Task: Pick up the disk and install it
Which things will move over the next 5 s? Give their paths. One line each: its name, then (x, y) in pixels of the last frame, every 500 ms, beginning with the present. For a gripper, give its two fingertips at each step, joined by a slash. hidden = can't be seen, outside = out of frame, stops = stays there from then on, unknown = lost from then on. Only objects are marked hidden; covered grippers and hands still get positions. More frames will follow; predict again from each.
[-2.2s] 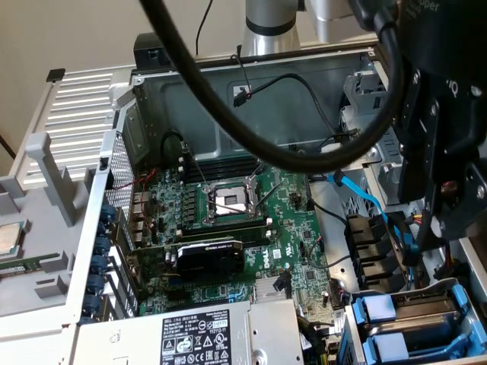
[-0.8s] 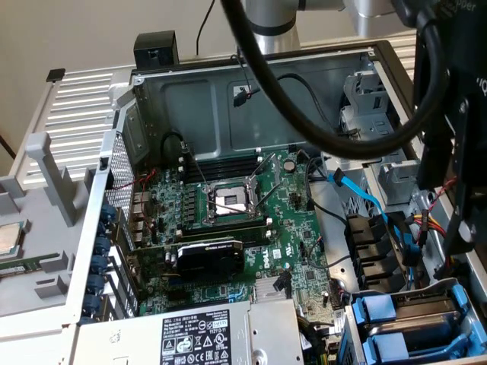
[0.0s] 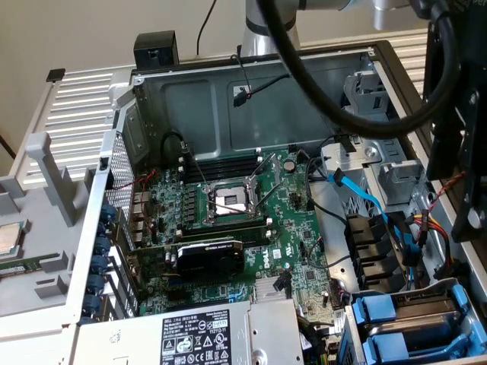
black robot gripper: (438, 178)/(462, 240) (440, 178)/(462, 239) (442, 178)/(461, 239) (444, 178)/(461, 239) (443, 180)/(458, 241) (441, 183)/(455, 244) (438, 187)/(452, 246) (433, 188)/(444, 246) (432, 192)/(440, 250) (430, 194)/(436, 251) (427, 197)/(432, 253)

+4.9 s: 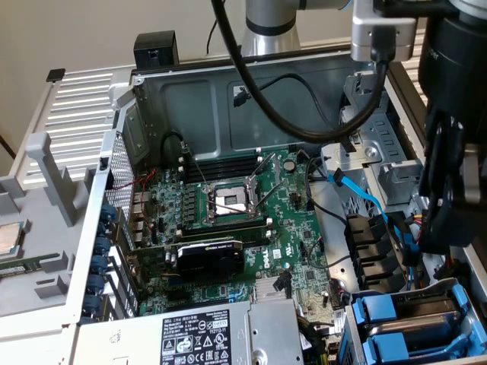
multicolored power cable bundle: (435, 241) (435, 241) (435, 241) (435, 241) (435, 241) (434, 240) (430, 236) (426, 235) (427, 236) (432, 240) (437, 241)
black robot gripper: (428, 196)/(433, 252) (425, 199)/(429, 255) (424, 201)/(427, 256) (423, 207)/(426, 255) (422, 223)/(425, 250) (422, 233)/(424, 246) (417, 227)/(419, 238) (413, 226)/(414, 237) (414, 228)/(415, 240) (419, 232)/(420, 243) (421, 231)/(423, 243)

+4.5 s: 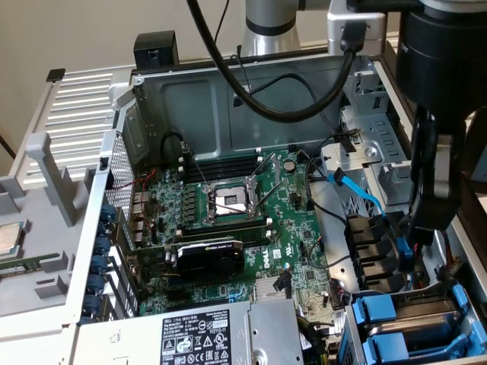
black robot gripper: (419, 232)/(420, 243) (421, 231)/(423, 243) (422, 232)/(424, 243) (419, 233)/(421, 244) (419, 233)/(421, 245) (419, 219)/(421, 249) (419, 214)/(422, 251) (424, 202)/(426, 240) (428, 195)/(430, 233) (430, 191)/(433, 230) (430, 191)/(433, 230)

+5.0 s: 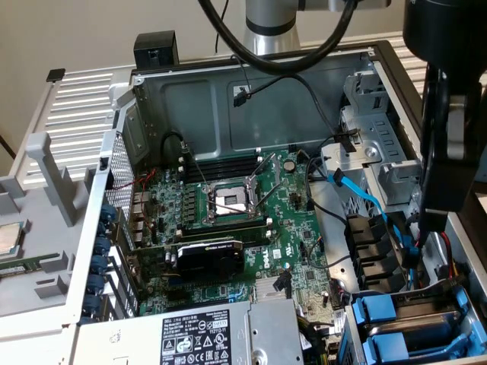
black robot gripper: (430, 191)/(433, 230) (430, 191)/(433, 230) (428, 192)/(431, 232) (424, 196)/(427, 237) (420, 199)/(423, 243) (420, 203)/(424, 251) (420, 207)/(427, 259) (421, 211)/(429, 266) (423, 214)/(432, 266) (427, 227)/(438, 282) (432, 241)/(444, 298)

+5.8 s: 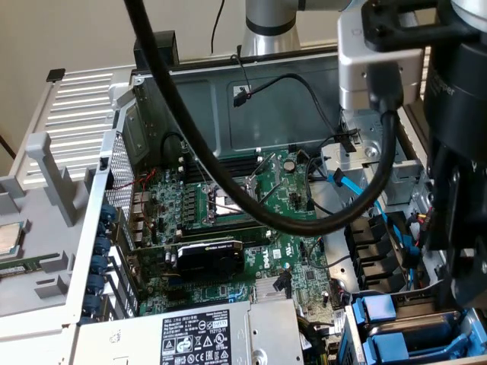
black robot gripper: (435, 248)/(449, 306) (434, 248)/(449, 306) (432, 248)/(449, 306) (431, 248)/(449, 306) (431, 248)/(449, 306) (430, 249)/(449, 306) (429, 249)/(450, 306) (428, 255)/(449, 311) (427, 261)/(450, 317) (427, 267)/(452, 323) (426, 268)/(452, 324)

